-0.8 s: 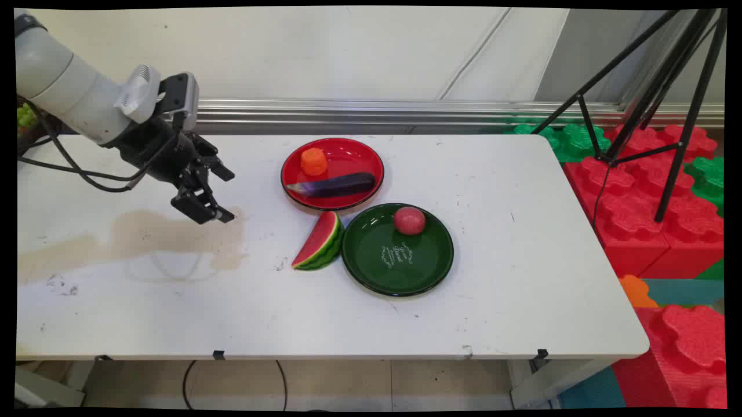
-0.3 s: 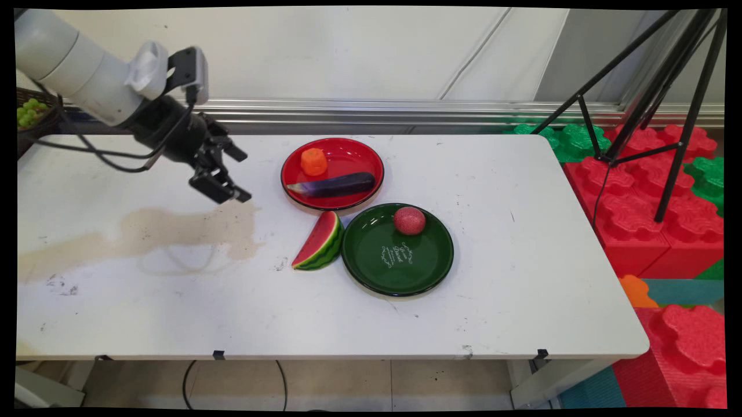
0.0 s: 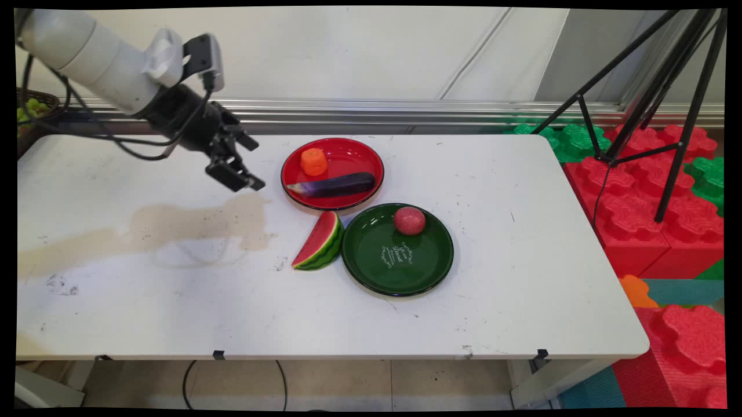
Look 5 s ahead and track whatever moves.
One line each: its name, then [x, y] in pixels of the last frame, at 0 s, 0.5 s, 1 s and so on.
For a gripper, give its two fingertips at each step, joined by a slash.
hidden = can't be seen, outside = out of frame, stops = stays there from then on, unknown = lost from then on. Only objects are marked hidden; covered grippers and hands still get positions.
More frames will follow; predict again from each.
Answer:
purple eggplant: [335, 185] [335, 185] [335, 185] [335, 185] [335, 185] [334, 184] [329, 169] [304, 150] [278, 155] [259, 178] [240, 201]
robot gripper: [261, 186]/[255, 146] [292, 177]/[283, 142] [321, 171]/[310, 139] [332, 181]/[322, 150] [337, 190]/[328, 161] [337, 191]/[330, 170] [330, 174]/[325, 162] [306, 154]/[301, 142] [280, 160]/[276, 147] [263, 184]/[259, 170] [245, 209]/[242, 194]

